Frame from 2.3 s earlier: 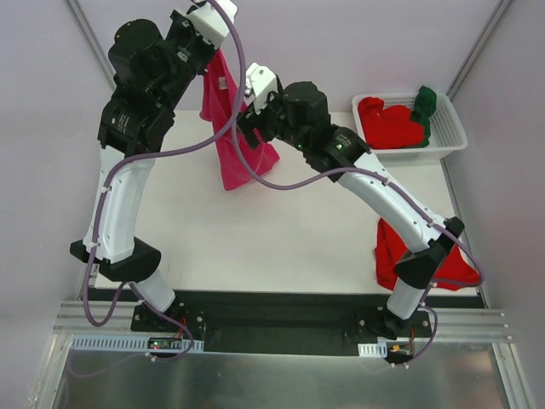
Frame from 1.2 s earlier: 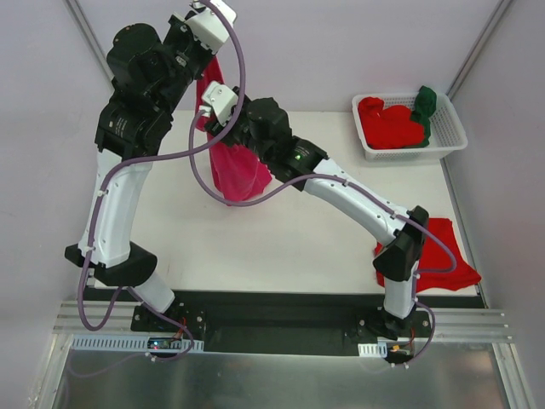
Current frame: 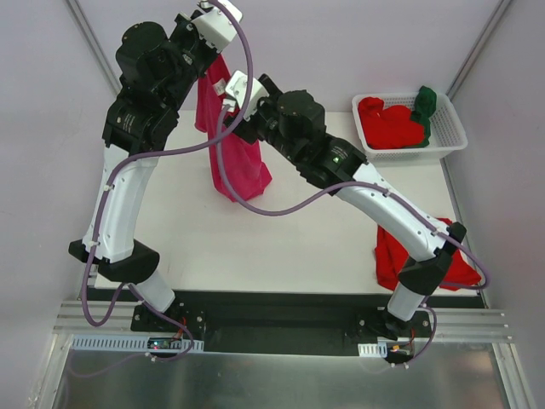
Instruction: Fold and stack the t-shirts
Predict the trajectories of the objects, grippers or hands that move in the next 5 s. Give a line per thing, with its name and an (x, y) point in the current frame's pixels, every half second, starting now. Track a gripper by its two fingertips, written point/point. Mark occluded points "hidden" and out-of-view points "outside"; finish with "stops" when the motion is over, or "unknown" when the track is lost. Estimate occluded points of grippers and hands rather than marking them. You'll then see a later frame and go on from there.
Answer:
robot's right gripper: (235, 115)/(253, 92) (227, 123)/(242, 102) (228, 115)/(243, 93) (232, 121)/(250, 95) (243, 114)/(264, 86) (234, 111)/(256, 84) (224, 116)/(245, 89) (226, 119)/(247, 91) (226, 115)/(249, 88) stops

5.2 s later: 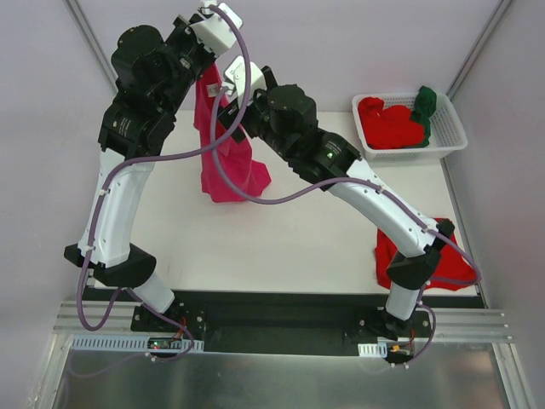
magenta t-shirt: (226, 143) (226, 141) (227, 141) (227, 140) (227, 139) (227, 140) (227, 140) (230, 136) (241, 129) (261, 140) (301, 183)
robot's left gripper: (198, 26)/(199, 27) (201, 27)/(202, 28) (200, 24)/(202, 25) (201, 25)/(202, 26) (201, 25)/(202, 26) (201, 25)/(202, 26) (199, 25)/(200, 26) (198, 24)/(199, 25) (201, 35)/(202, 36) (190, 62)/(191, 64) (98, 106)/(100, 107)
robot's right gripper: (224, 113)/(250, 89) (224, 111)/(251, 90) (218, 110)/(244, 90) (218, 108)/(243, 89) (224, 104)/(251, 85) (226, 103)/(253, 84) (226, 109)/(251, 91) (234, 117)/(241, 112) (283, 98)/(284, 98) (337, 72)/(338, 72) (366, 103)/(367, 102)

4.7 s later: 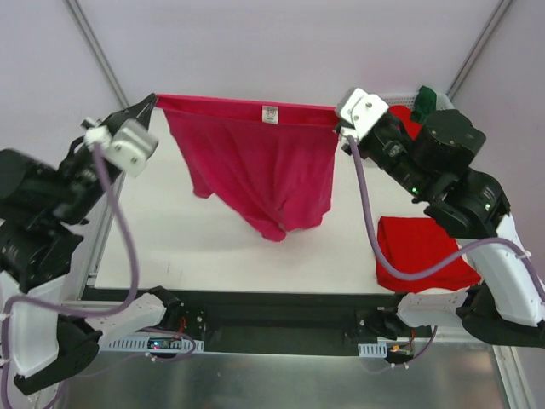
magenta t-shirt: (260, 158) (341, 206) (353, 221) (320, 202) (287, 183) (298, 179) (298, 183) (242, 189) (247, 188) (277, 185) (289, 186)
robot's left gripper: (149, 90)/(150, 91) (42, 111)/(44, 112) (162, 115)/(163, 116) (167, 109)/(168, 109) (178, 122)/(181, 124) (222, 140)/(223, 142) (217, 139)/(218, 140) (128, 103)/(131, 104) (132, 107)/(136, 108) (173, 113)/(177, 115) (229, 165)/(230, 166)
robot's right gripper: (339, 105)/(339, 104) (393, 93)/(394, 93) (311, 141)/(311, 140) (282, 47)/(292, 36) (324, 103)/(350, 71) (341, 66)/(345, 63) (290, 85)/(291, 84) (185, 112)/(185, 111) (301, 84)/(301, 83) (318, 125)/(338, 92) (318, 130)/(337, 97)

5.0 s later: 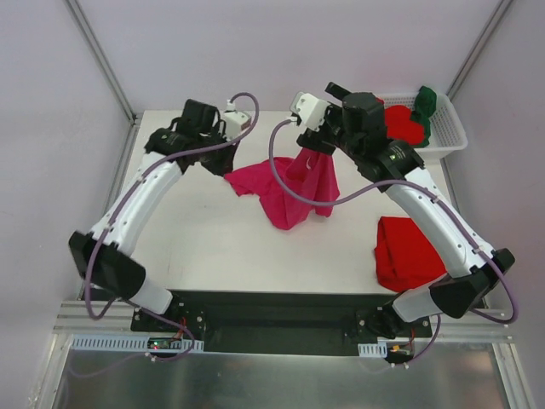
magenta t-shirt: (290, 186) (290, 184) (290, 182) (289, 184) (283, 183) (269, 179) (258, 176) (249, 181) (244, 182) stops
robot's left gripper: (231, 168)/(232, 169) (237, 180)/(242, 183) (230, 149)/(249, 164) (232, 164)/(248, 179) (231, 170)/(232, 170) (184, 144)/(185, 144) (175, 149)/(176, 149) (170, 148)/(170, 149) (155, 135)/(176, 157) (165, 119)/(190, 139) (160, 127)/(186, 147)
robot's right gripper: (318, 130)/(337, 98) (319, 125)/(341, 92) (322, 126)/(345, 92) (322, 129)/(344, 96) (320, 131)/(340, 98) (346, 137)/(363, 107) (368, 166)/(374, 136) (339, 120)/(364, 101) (313, 146)/(331, 129) (288, 178)/(298, 157) (295, 177)/(296, 150)

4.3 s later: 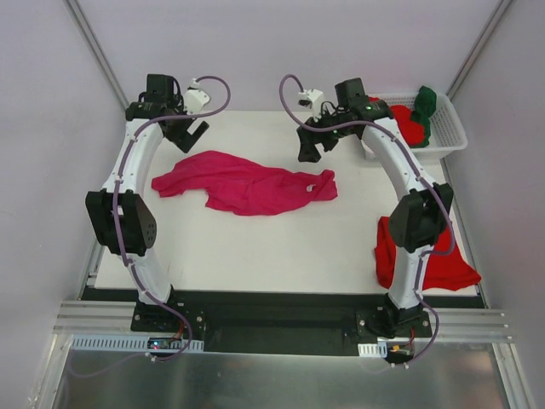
magenta t-shirt: (244, 183) (244, 183) (244, 183) (244, 183) (244, 183) (243, 183) (255, 167) (259, 159) (263, 158) stops
robot's left gripper: (167, 125)/(190, 145) (160, 124)/(186, 144) (159, 127)/(185, 147) (155, 128)/(181, 148) (155, 130)/(181, 151) (155, 132)/(181, 152) (165, 138)/(190, 158) (185, 141)/(207, 162) (195, 150)/(216, 172) (199, 163)/(219, 182) (204, 166)/(223, 182)
robot's right gripper: (299, 160)/(313, 143) (288, 184)/(294, 159) (295, 189)/(291, 163) (280, 189)/(273, 165) (279, 196)/(272, 177) (280, 180)/(278, 177) (303, 131)/(303, 129) (326, 136)/(324, 111) (334, 145)/(337, 116) (343, 180)/(346, 153) (347, 194)/(351, 171)

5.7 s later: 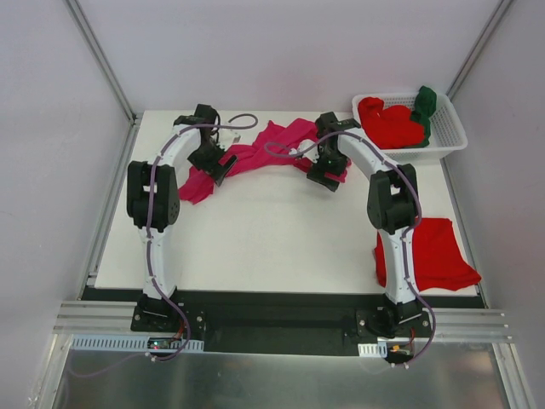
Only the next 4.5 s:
magenta t-shirt: (263, 156) (263, 156) (264, 155) (265, 159) (264, 158) (264, 158) (261, 158) (248, 164) (236, 169) (232, 171)
robot's left gripper: (201, 169)/(220, 184) (201, 159)/(220, 176) (203, 173)/(221, 190) (205, 178)/(222, 196) (196, 162)/(214, 182) (198, 179)/(212, 193) (205, 184)/(205, 184) (190, 166)/(190, 166) (170, 168)/(170, 169) (169, 170)/(170, 171)
robot's right gripper: (333, 190)/(341, 169) (335, 177)/(343, 155) (338, 163)/(339, 161) (345, 147)/(345, 145) (336, 191)/(340, 169) (334, 191)/(337, 173) (332, 192)/(334, 180) (328, 201)/(331, 184) (321, 194)/(325, 176) (296, 194)/(297, 178)

